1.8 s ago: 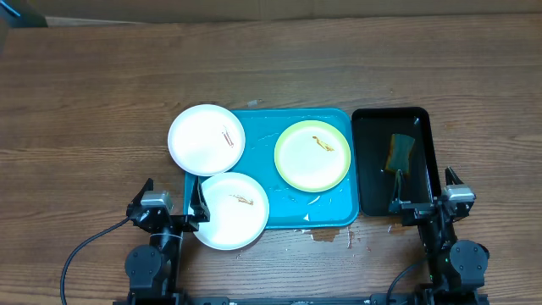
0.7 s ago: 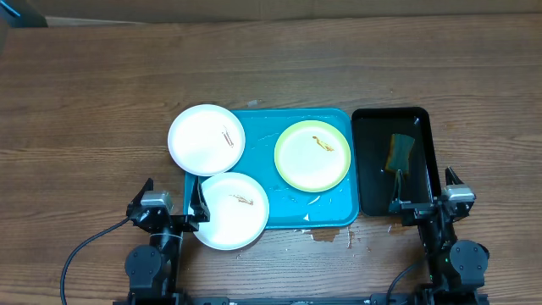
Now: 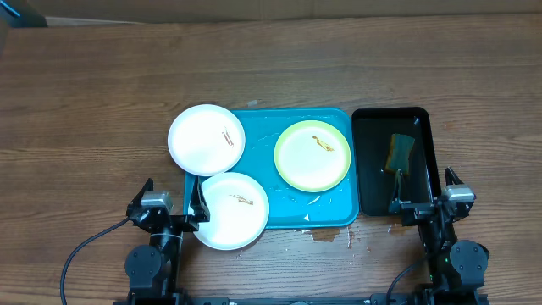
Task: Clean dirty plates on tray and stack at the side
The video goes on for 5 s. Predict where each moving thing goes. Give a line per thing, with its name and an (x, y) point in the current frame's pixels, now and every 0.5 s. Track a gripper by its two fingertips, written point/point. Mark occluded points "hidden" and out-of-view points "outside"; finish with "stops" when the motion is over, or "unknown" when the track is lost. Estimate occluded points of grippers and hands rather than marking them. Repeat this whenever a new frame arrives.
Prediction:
robot's left gripper: (153, 179)/(197, 177) (153, 179)/(197, 177) (153, 179)/(197, 177) (153, 179)/(197, 177) (153, 179)/(197, 177) (153, 179)/(197, 177) (153, 179)/(197, 177) (153, 179)/(197, 177) (153, 179)/(197, 177) (154, 176)/(198, 176) (159, 186)/(206, 186)
robot's right gripper: (399, 171)/(445, 170) (399, 171)/(445, 170) (399, 171)/(445, 170) (399, 171)/(445, 170) (399, 171)/(445, 170) (393, 173)/(435, 169) (401, 139)/(450, 141) (398, 120)/(430, 125) (393, 132)/(426, 143) (389, 133)/(424, 145) (384, 131)/(425, 146)

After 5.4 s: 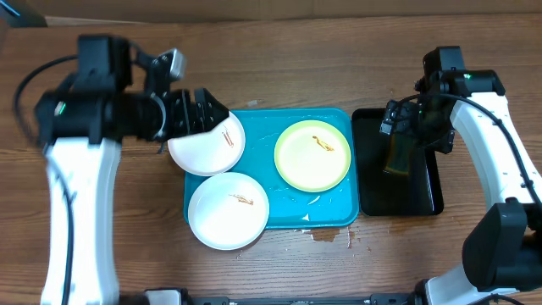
yellow plate: (313, 156) (313, 156) (313, 156) (313, 156) (305, 156) (294, 155) stops
robot's left gripper: (200, 120)/(227, 112) (250, 136)/(266, 133) (266, 157)/(287, 157) (272, 170)/(288, 170) (265, 164)/(270, 164) (250, 150)/(261, 151) (254, 150)/(270, 152) (253, 150)/(274, 152) stops
robot's right gripper: (384, 131)/(424, 146) (384, 129)/(424, 144) (387, 133)/(428, 147) (389, 133)/(430, 147) (389, 134)/(430, 147) (385, 148)/(425, 162) (385, 160)/(412, 171) (398, 176)/(399, 177) (387, 148)/(419, 157) (397, 150)/(404, 152) (388, 139)/(412, 145)

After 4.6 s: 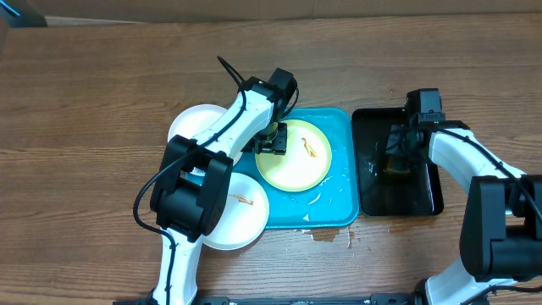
robot's left gripper: (252, 150)/(275, 152) (252, 150)/(276, 152) (252, 150)/(277, 152) (252, 154)/(273, 155) (261, 155)/(266, 155) (254, 154)/(269, 156) (268, 155)/(268, 155) (267, 152)/(267, 153) (265, 153)/(267, 153) stops
robot's right gripper: (399, 147)/(401, 148) (394, 138)/(406, 142) (386, 149)/(419, 157) (399, 152)/(405, 153) (402, 154)/(402, 154) (399, 159)/(401, 159) (399, 159)/(399, 159) (405, 152)/(405, 152) (400, 160)/(403, 161) (389, 160)/(407, 165) (398, 170)/(398, 170)

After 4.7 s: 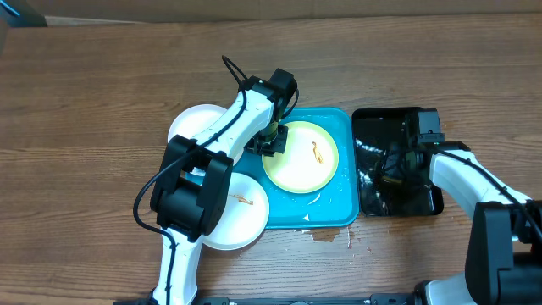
green and yellow sponge: (394, 164) (394, 162) (394, 160) (387, 149) (362, 139) (325, 147) (322, 149) (315, 154) (324, 140) (384, 135) (401, 145)
robot's left gripper: (262, 153)/(266, 154) (260, 153)/(268, 154) (266, 153)/(266, 153) (266, 153)/(266, 153) (268, 152)/(268, 152) (268, 152)/(268, 152) (269, 153)/(269, 153) (269, 153)/(269, 153) (269, 153)/(269, 153) (268, 153)/(270, 153) (263, 150)/(280, 151)
robot's right gripper: (388, 165)/(407, 171) (402, 165)/(402, 165) (398, 158)/(398, 158) (401, 157)/(402, 157) (356, 136)/(356, 136) (329, 147)/(329, 147) (330, 150)/(331, 150) (317, 159)/(317, 159) (310, 149)/(310, 149) (393, 136)/(393, 136) (387, 147)/(410, 153)

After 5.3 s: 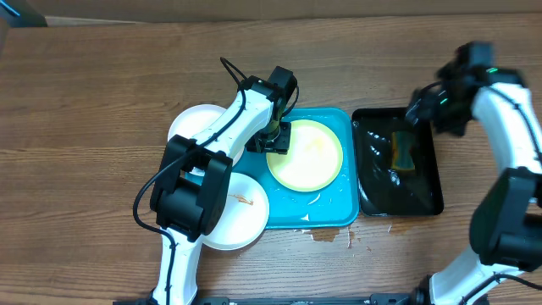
yellow plate: (305, 156) (304, 149) (301, 139) (321, 104) (377, 107) (396, 109) (392, 111) (288, 92) (192, 89) (144, 116) (124, 126)
robot's left gripper: (262, 151)/(280, 152) (274, 151)/(274, 151) (266, 133)/(266, 133) (279, 94)/(279, 94) (347, 102)/(347, 102) (386, 104)/(386, 104) (367, 101)/(367, 101) (273, 80)/(273, 80) (111, 99)/(111, 99) (93, 145)/(94, 144) (121, 158)/(139, 136)
robot's right gripper: (406, 116)/(436, 128) (483, 92)/(516, 120) stops

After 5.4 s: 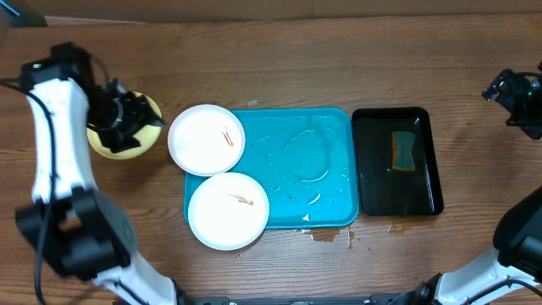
white plate: (229, 211) (229, 211) (229, 211) (229, 212) (241, 215) (264, 195) (286, 165) (290, 157) stops
robot's left gripper: (143, 143)/(165, 125) (184, 205)/(212, 195) (181, 246)/(206, 233) (197, 249)/(213, 237) (209, 248)/(209, 248) (222, 196)/(222, 196) (249, 161)/(249, 161) (240, 153)/(263, 150) (254, 161)/(270, 161) (247, 162)/(260, 163) (249, 163)/(260, 163)

